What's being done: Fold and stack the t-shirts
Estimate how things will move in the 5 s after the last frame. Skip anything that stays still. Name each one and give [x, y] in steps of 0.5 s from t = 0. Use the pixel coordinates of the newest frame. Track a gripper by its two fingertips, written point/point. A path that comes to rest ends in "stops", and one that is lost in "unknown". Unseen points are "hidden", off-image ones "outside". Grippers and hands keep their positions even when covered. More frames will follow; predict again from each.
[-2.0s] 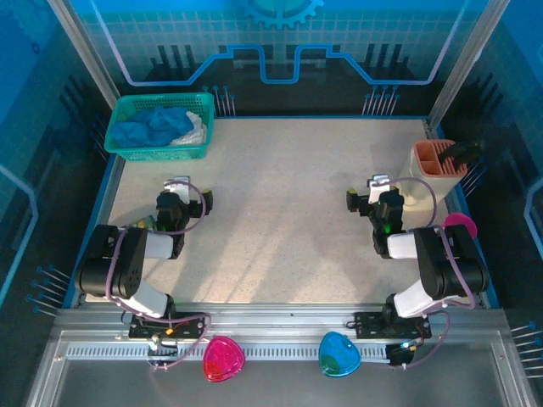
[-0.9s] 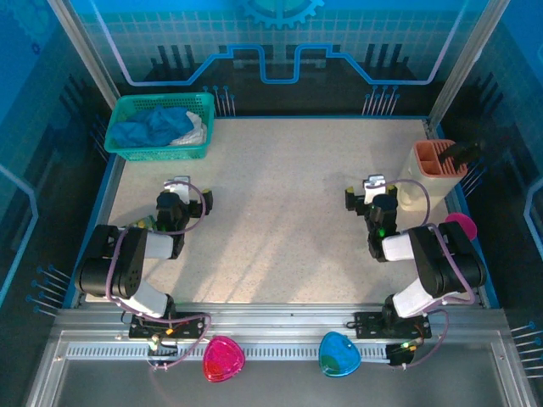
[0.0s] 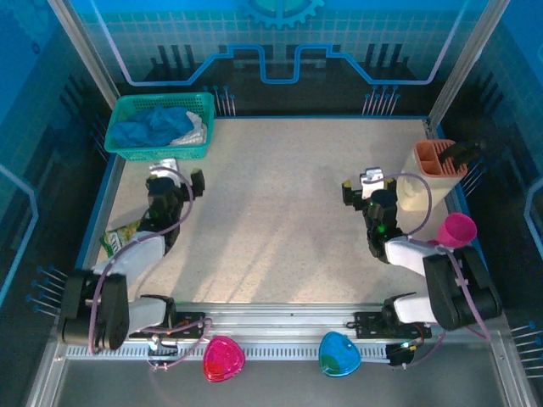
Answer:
blue t-shirt: [153, 127] [153, 127] [153, 127] [153, 127] [153, 122] [170, 117] [213, 143] [246, 183] [258, 194] [254, 194] [253, 194]
robot's left gripper: [163, 175]/[194, 171] [147, 143]/[173, 132] [155, 141]/[173, 130] [163, 122]/[179, 111] [172, 115]/[172, 115] [184, 69]/[185, 69] [270, 145]/[271, 145] [312, 211]/[324, 214] [279, 182]/[310, 191] [190, 198]/[222, 190] [169, 204]/[200, 191]
robot's right gripper: [351, 182]/[382, 178] [352, 158]/[385, 155] [342, 176]/[373, 171] [341, 179]/[371, 173] [341, 180]/[366, 176] [340, 180]/[365, 175] [340, 184]/[365, 179] [339, 188]/[366, 183] [319, 195]/[342, 188] [251, 231]/[265, 212] [223, 233]/[229, 221]

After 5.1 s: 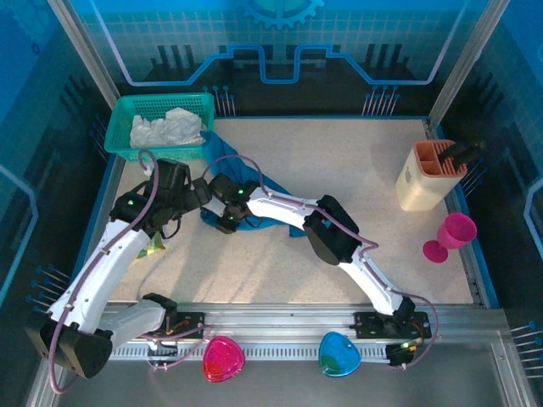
blue t-shirt: [253, 194] [255, 192] [269, 186] [290, 185] [299, 188] [298, 191] [294, 208] [297, 213] [297, 213] [298, 210] [301, 203]
robot's left gripper: [170, 204]/[201, 191] [170, 204]/[202, 191] [196, 204]/[228, 198] [223, 202]/[252, 200] [249, 184]/[268, 184] [258, 182]/[269, 182] [251, 217]/[263, 217] [248, 218]/[266, 219] [250, 220]/[266, 222] [252, 223]/[266, 224] [252, 225]/[266, 226]
robot's right gripper: [223, 228]/[227, 222] [230, 209]/[231, 208] [301, 153]/[302, 153] [357, 164]/[357, 164] [372, 177]/[373, 177] [366, 161]/[374, 164] [329, 178]/[347, 180] [321, 209]/[338, 210] [328, 214]/[338, 215] [331, 205]/[331, 205] [312, 143]/[313, 143]

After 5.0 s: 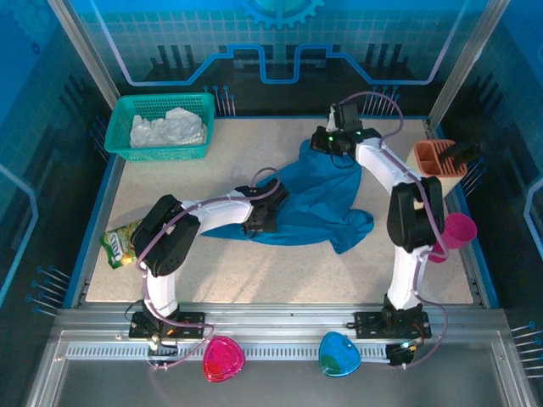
blue t-shirt: [301, 203] [301, 200] [299, 199] [297, 198] [294, 201] [292, 204] [290, 207] [288, 208] [286, 209] stops
robot's left gripper: [252, 225]/[266, 226] [253, 226]/[267, 227] [240, 214]/[265, 216] [249, 194]/[273, 196] [279, 177]/[298, 179] [282, 183]/[282, 183] [274, 183]/[274, 183] [268, 181]/[268, 181] [272, 167]/[287, 170] [272, 190]/[288, 194] [254, 183]/[273, 187]
robot's right gripper: [312, 144]/[313, 144] [304, 130]/[305, 130] [313, 133]/[328, 139] [343, 201]/[360, 204] [344, 231]/[359, 235] [359, 225]/[360, 225] [357, 250]/[357, 250] [328, 245]/[343, 248] [335, 209]/[345, 213] [330, 203]/[330, 203] [307, 196]/[307, 196]

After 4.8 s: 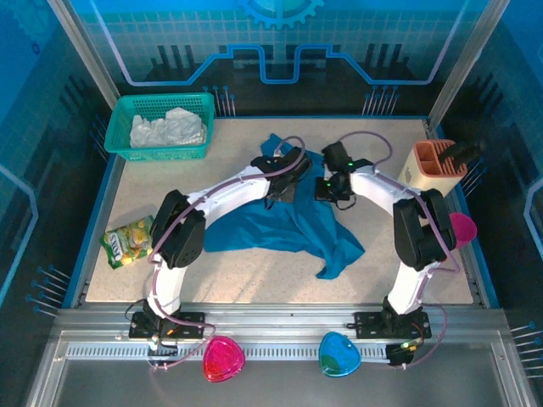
blue t-shirt: [284, 210] [282, 213] [281, 215] [279, 215] [278, 215] [278, 215] [277, 215] [282, 213] [267, 210] stops
robot's left gripper: [267, 189]/[284, 193] [222, 177]/[243, 179] [206, 178]/[232, 178] [259, 181]/[278, 187] [310, 184]/[325, 195] [303, 193]/[317, 203] [306, 183]/[307, 183] [307, 148]/[307, 148] [272, 158]/[273, 158] [272, 164]/[273, 164] [271, 167]/[272, 167]
robot's right gripper: [322, 197]/[322, 197] [288, 220]/[288, 220] [292, 212]/[309, 209] [346, 213]/[364, 219] [345, 228]/[358, 237] [339, 237]/[354, 246] [348, 244]/[349, 245] [341, 238]/[342, 238] [298, 261]/[298, 261] [297, 225]/[311, 222] [297, 216]/[308, 215]

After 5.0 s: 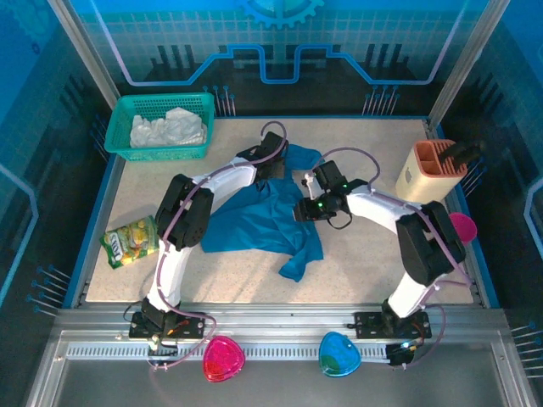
blue t-shirt: [268, 212] [268, 212] [268, 212] [268, 212] [279, 213] [307, 217] stops
robot's left gripper: [271, 167]/[272, 167] [271, 166]/[272, 166] [271, 166]/[272, 166] [271, 166]/[272, 166] [285, 153]/[285, 153] [336, 157]/[362, 166] [289, 150]/[319, 159] [200, 215]/[216, 209] [192, 242]/[199, 235] [191, 234]/[197, 227] [191, 229]/[197, 222]
robot's right gripper: [297, 216]/[308, 215] [299, 220]/[301, 220] [300, 215]/[308, 214] [300, 219]/[306, 219] [335, 204]/[336, 204] [389, 231]/[389, 231] [380, 228]/[397, 233] [323, 201]/[339, 200] [298, 211]/[307, 209] [301, 216]/[310, 214] [301, 216]/[309, 214]

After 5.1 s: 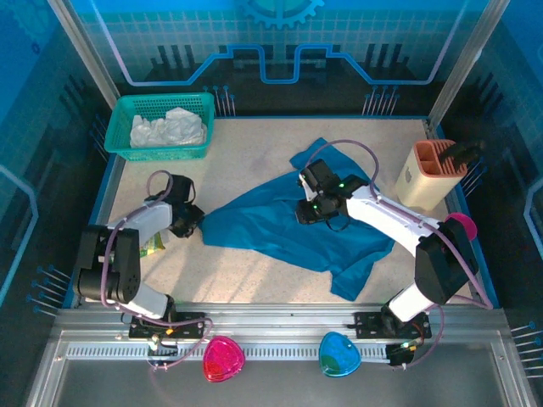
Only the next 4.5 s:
blue t-shirt: [311, 219] [311, 219] [309, 219] [309, 219] [310, 218] [311, 218] [312, 216] [313, 213] [317, 204] [321, 195]
robot's left gripper: [192, 228]/[198, 222] [193, 229]/[199, 223] [196, 226]/[196, 226] [206, 188]/[207, 188] [207, 177]/[207, 177] [223, 144]/[223, 144] [221, 151]/[222, 151] [222, 146]/[223, 146] [222, 145]/[222, 145] [224, 139]/[242, 134]
robot's right gripper: [301, 217]/[310, 215] [300, 219]/[308, 217] [261, 224]/[273, 220] [261, 249]/[272, 245] [286, 261]/[299, 258] [296, 246]/[311, 244] [317, 170]/[324, 172] [324, 162]/[327, 164] [348, 152]/[351, 155] [350, 148]/[358, 153]

